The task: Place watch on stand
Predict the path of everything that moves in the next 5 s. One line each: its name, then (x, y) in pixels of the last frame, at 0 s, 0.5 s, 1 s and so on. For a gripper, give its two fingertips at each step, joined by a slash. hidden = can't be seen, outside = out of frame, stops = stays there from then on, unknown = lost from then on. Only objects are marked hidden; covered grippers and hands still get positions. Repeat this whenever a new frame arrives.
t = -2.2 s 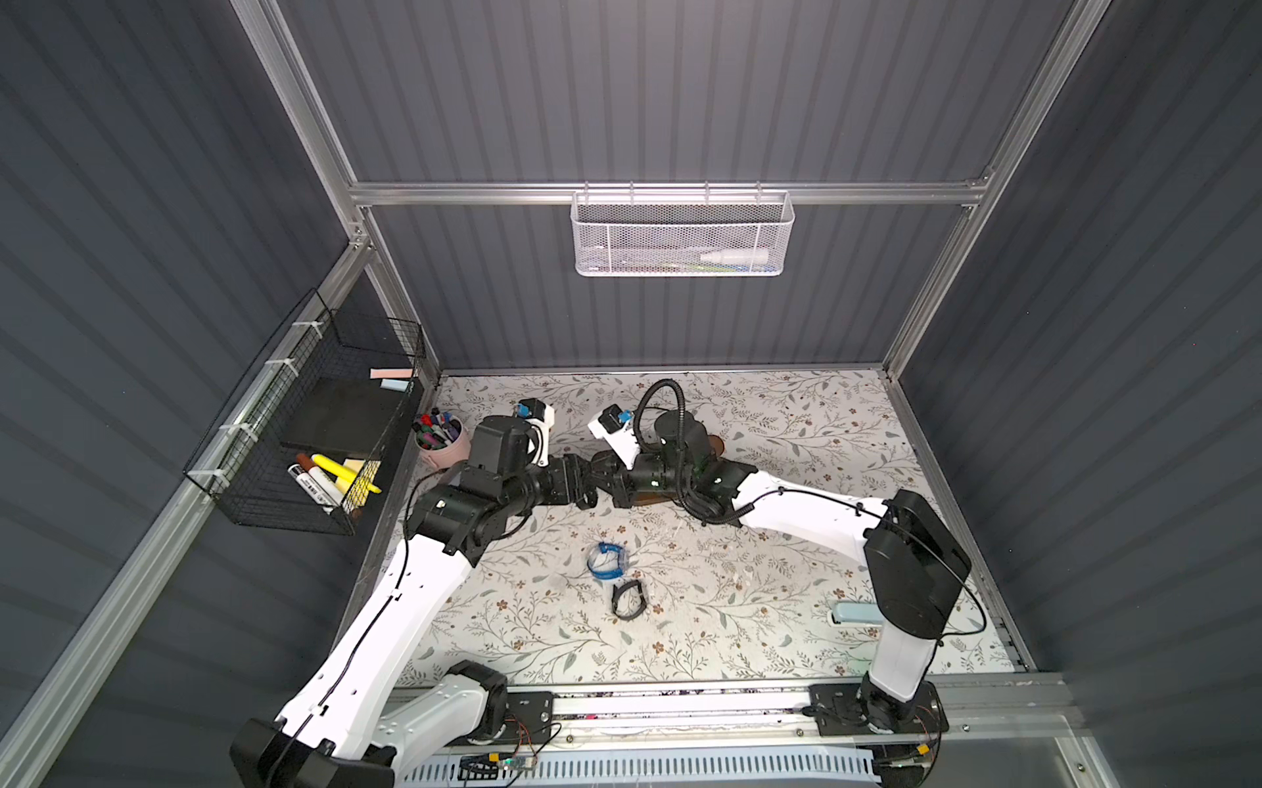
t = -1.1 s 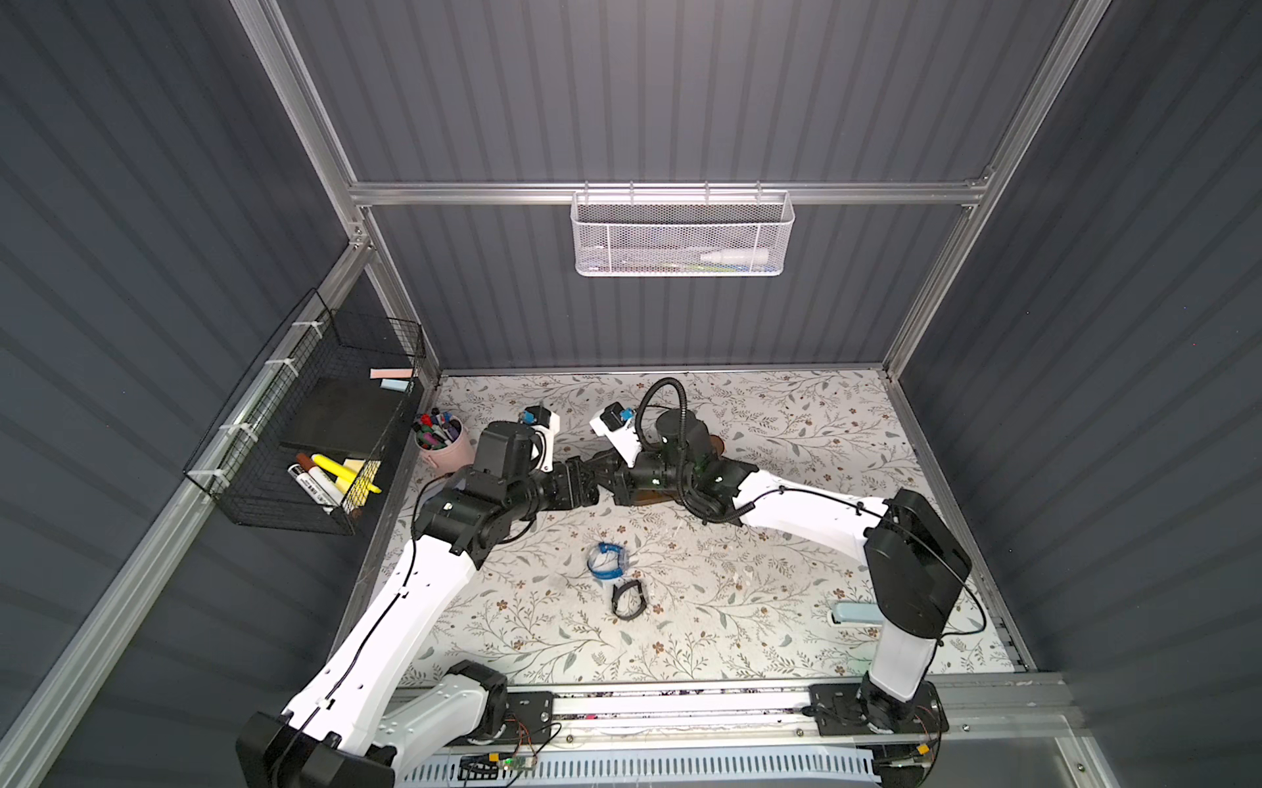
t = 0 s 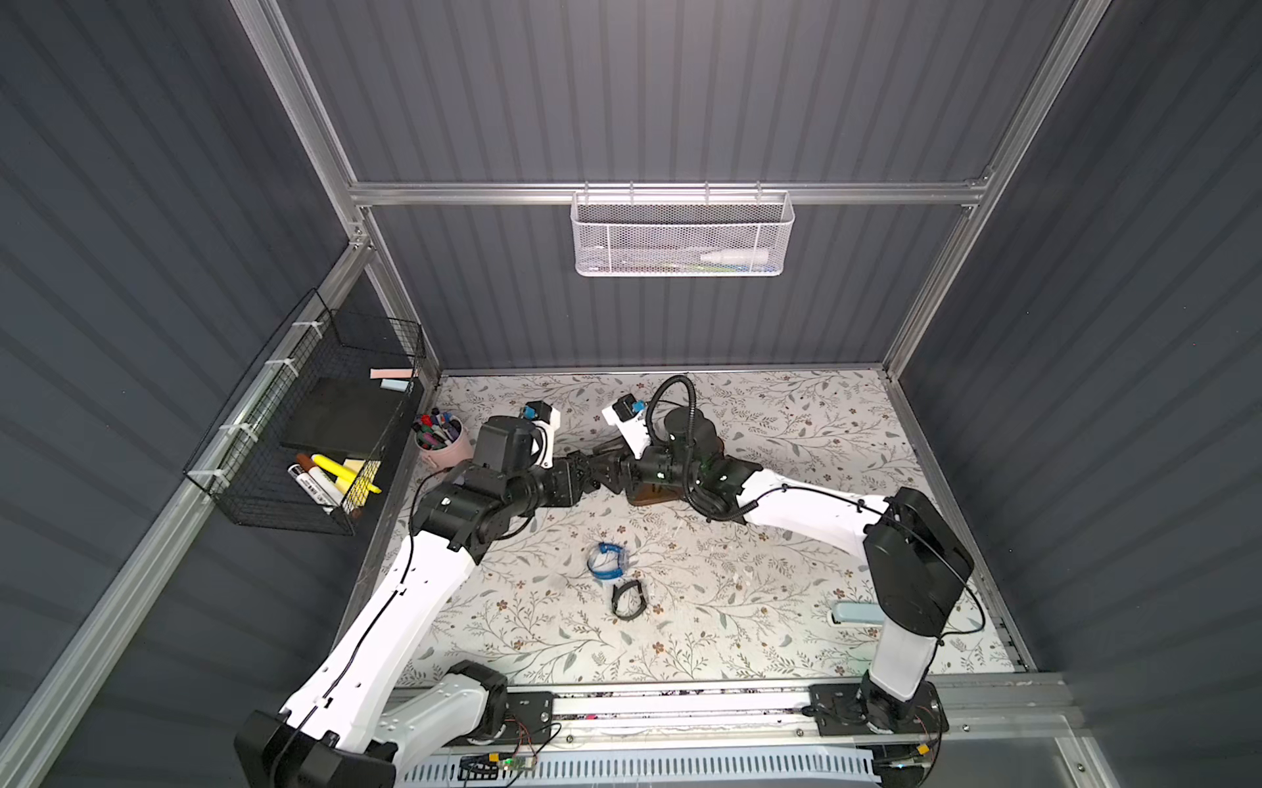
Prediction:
robot's left gripper: (568, 472)/(588, 472) (560, 464)/(580, 464) (550, 455)/(571, 456) (568, 463)/(588, 465) (567, 463)/(588, 465) (578, 465)/(598, 467) (588, 463)/(608, 466) (603, 462)/(622, 466) (599, 460)/(629, 466) (596, 450)/(628, 455) (607, 452)/(640, 458)
robot's right gripper: (580, 467)/(593, 452) (631, 437)/(654, 429) (690, 404)/(716, 407) (733, 437)/(751, 441) (721, 439)/(734, 442) (716, 444)/(728, 446) stops

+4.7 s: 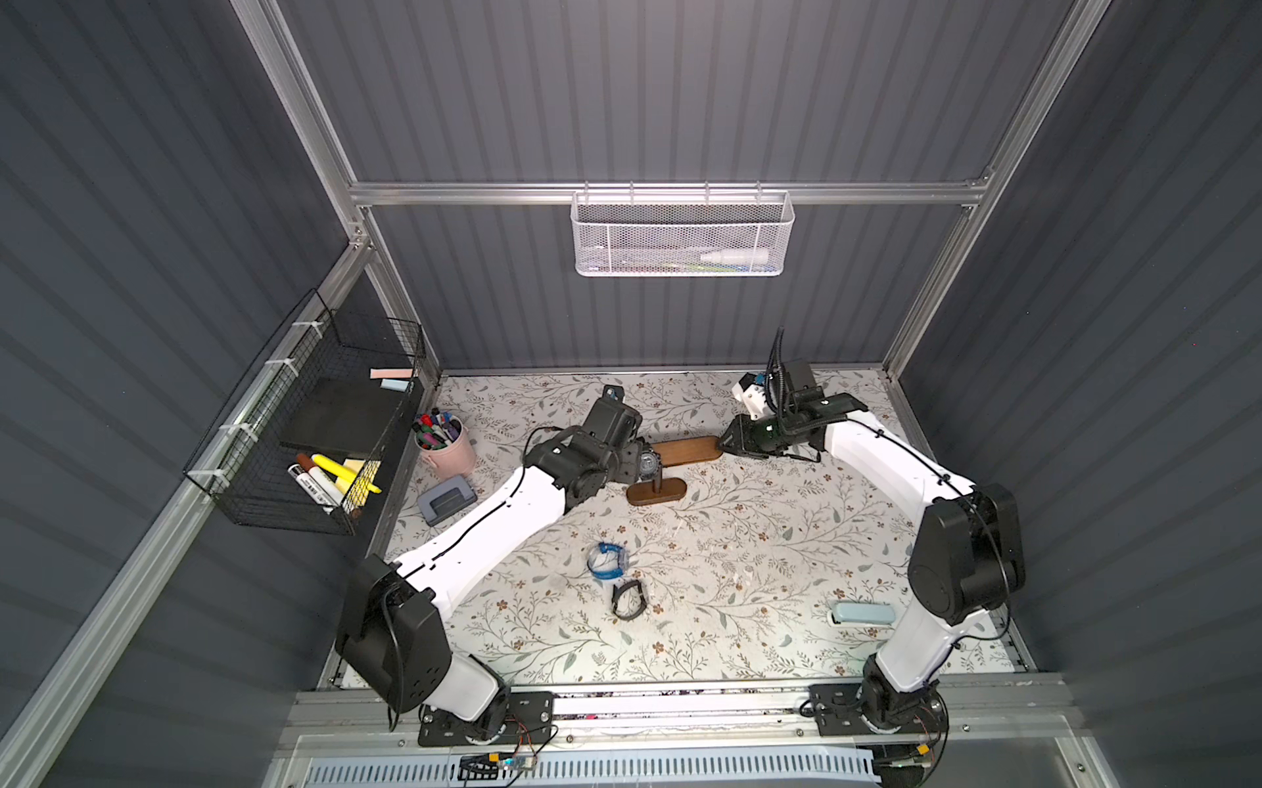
robot's left gripper: (601, 449)/(634, 454) (608, 451)/(642, 457) (609, 445)/(645, 451) (612, 445)/(645, 451) (611, 447)/(645, 454) (606, 449)/(641, 457) (605, 444)/(642, 451) (599, 437)/(639, 445) (596, 440)/(625, 443) (571, 538)/(596, 538) (573, 559)/(594, 558)
robot's right gripper: (716, 447)/(725, 448) (715, 446)/(724, 447) (715, 446)/(724, 447) (715, 446)/(724, 447) (714, 445)/(723, 447) (714, 445)/(723, 447) (714, 446)/(722, 447) (713, 446)/(723, 447) (719, 445)/(739, 447) (678, 506)/(702, 499) (624, 552)/(650, 544)

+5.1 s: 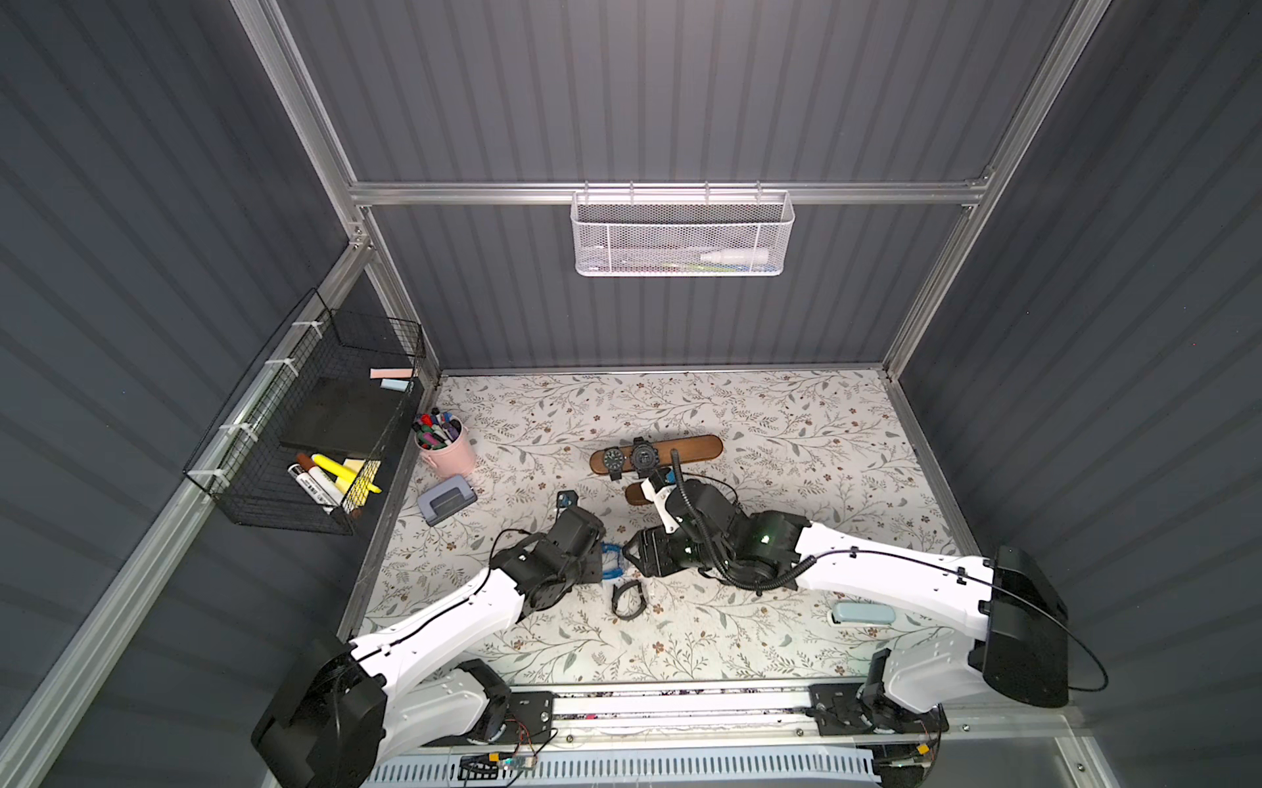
blue watch: (607, 561) (607, 561) (609, 563) (602, 549) (601, 539) (607, 538) (608, 538) (609, 538) (642, 508) (736, 463) (749, 454)
robot's left gripper: (576, 555)/(596, 554) (576, 567)/(596, 566) (589, 566)/(597, 565) (581, 550)/(582, 550) (588, 539)/(589, 539) (594, 541)/(595, 540) (594, 540)/(595, 540) (589, 541)/(599, 539) (572, 496)/(607, 493) (550, 461)/(566, 449) (561, 464)/(571, 456)
robot's right gripper: (624, 551)/(650, 544) (631, 563)/(657, 556) (630, 563)/(656, 556) (635, 553)/(665, 545) (619, 545)/(648, 536) (612, 542)/(637, 534) (606, 542)/(624, 537) (608, 542)/(623, 537) (645, 514)/(663, 509) (752, 458)/(772, 456) (751, 457)/(771, 453)

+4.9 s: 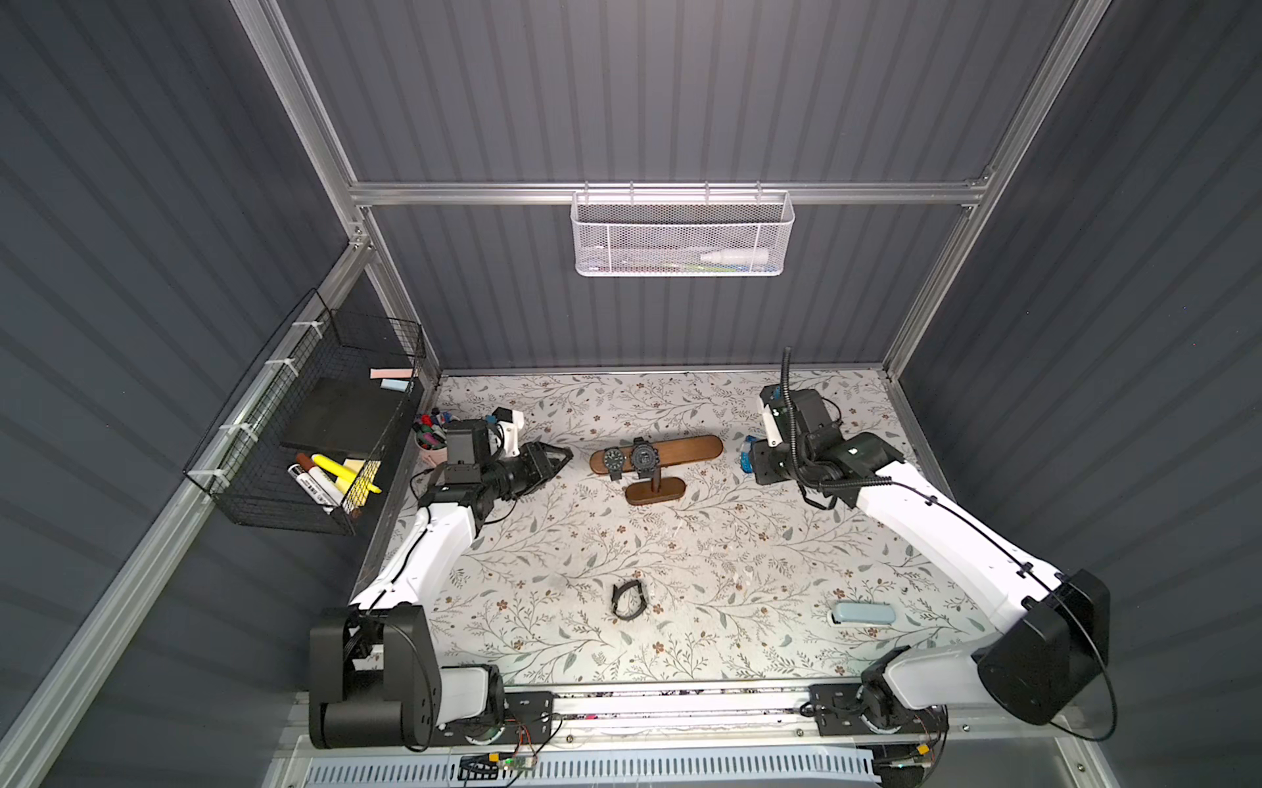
robot's left gripper: (561, 462)/(570, 454) (567, 464)/(578, 457) (579, 463)/(590, 457) stops
robot's right gripper: (751, 457)/(772, 453) (742, 442)/(762, 437) (734, 434)/(753, 429) (730, 438)/(749, 432) (724, 445)/(743, 439) (704, 450)/(723, 442) (690, 452)/(708, 443) (678, 451)/(696, 441) (667, 452)/(684, 441) stops

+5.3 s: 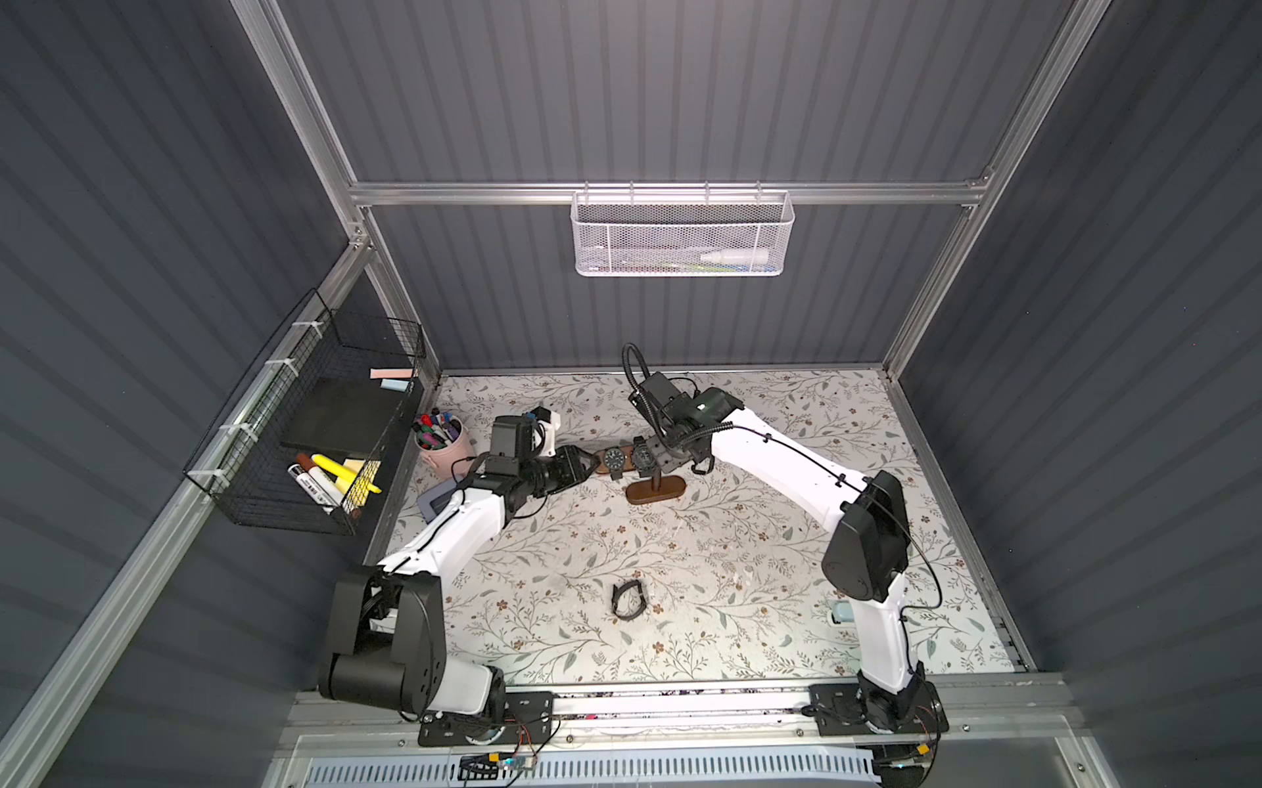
black strap watch: (629, 599) (629, 599) (629, 599) (629, 599) (629, 599) (630, 594) (631, 590) (629, 558) (627, 547) stops
robot's left gripper: (584, 467)/(597, 461) (584, 467)/(597, 461) (574, 466)/(590, 460) (574, 536)/(592, 530) (598, 601)/(614, 599) (604, 602)/(619, 600) (614, 599)/(615, 598) (618, 560)/(620, 559) (608, 547)/(610, 547) stops
robot's right gripper: (665, 454)/(687, 441) (664, 451)/(693, 434) (709, 468)/(745, 455) (648, 575)/(683, 561) (658, 583)/(694, 573) (657, 580)/(694, 570) (660, 581)/(696, 571) (649, 553)/(681, 544) (640, 527)/(664, 522) (632, 532)/(653, 528) (628, 532)/(643, 528)

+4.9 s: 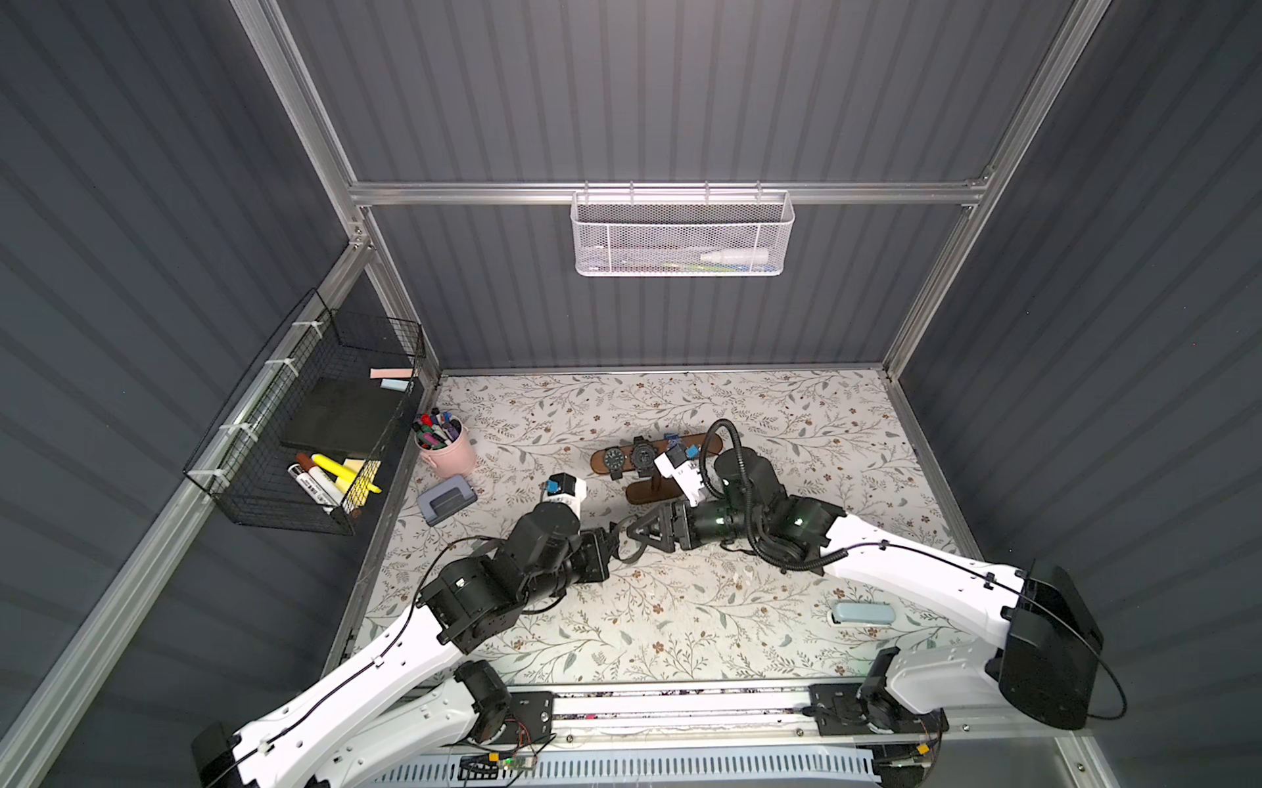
black strap watch: (627, 540) (627, 540) (629, 542) (645, 535) (718, 489) (754, 455) (747, 447) (735, 445) (722, 445) (711, 446) (702, 449)
robot's left gripper: (613, 541)/(615, 541) (613, 541)/(615, 541) (613, 540)/(614, 540) (591, 524)/(615, 522) (569, 455)/(586, 447) (574, 468)/(585, 463) (583, 461)/(593, 456) (588, 466)/(599, 462) stops
robot's right gripper: (628, 532)/(645, 529) (628, 532)/(641, 529) (629, 534)/(641, 531) (645, 535)/(658, 532) (721, 476)/(740, 471) (758, 455)/(778, 453) (745, 444)/(764, 441) (731, 431)/(750, 426) (712, 443)/(731, 436) (701, 445)/(719, 436) (694, 446)/(712, 437)

